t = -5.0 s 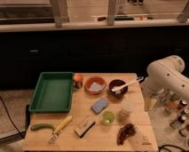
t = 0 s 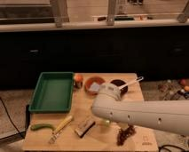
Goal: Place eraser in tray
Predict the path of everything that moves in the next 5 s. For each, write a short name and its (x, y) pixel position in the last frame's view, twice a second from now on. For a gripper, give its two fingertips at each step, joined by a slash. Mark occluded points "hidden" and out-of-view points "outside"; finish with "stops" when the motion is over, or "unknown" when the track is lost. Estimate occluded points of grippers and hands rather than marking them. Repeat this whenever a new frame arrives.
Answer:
robot's right gripper: (124, 126)/(108, 108) (122, 127)/(106, 109) (121, 128)/(104, 110) (118, 128)/(102, 110) (116, 129)/(100, 111) (114, 129)/(98, 111) (112, 130)/(97, 112) (109, 131)/(95, 112) (106, 132)/(93, 113) (104, 133)/(91, 113) (101, 134)/(89, 113)

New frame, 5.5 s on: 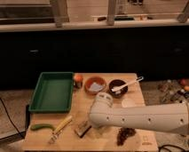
robot's right gripper: (98, 136)/(87, 114) (95, 137)/(86, 116) (94, 138)/(85, 116) (94, 138)/(85, 116) (93, 138)/(85, 117) (93, 139)/(86, 117) (93, 139)/(86, 118) (94, 140)/(87, 118) (95, 140)/(88, 118) stops

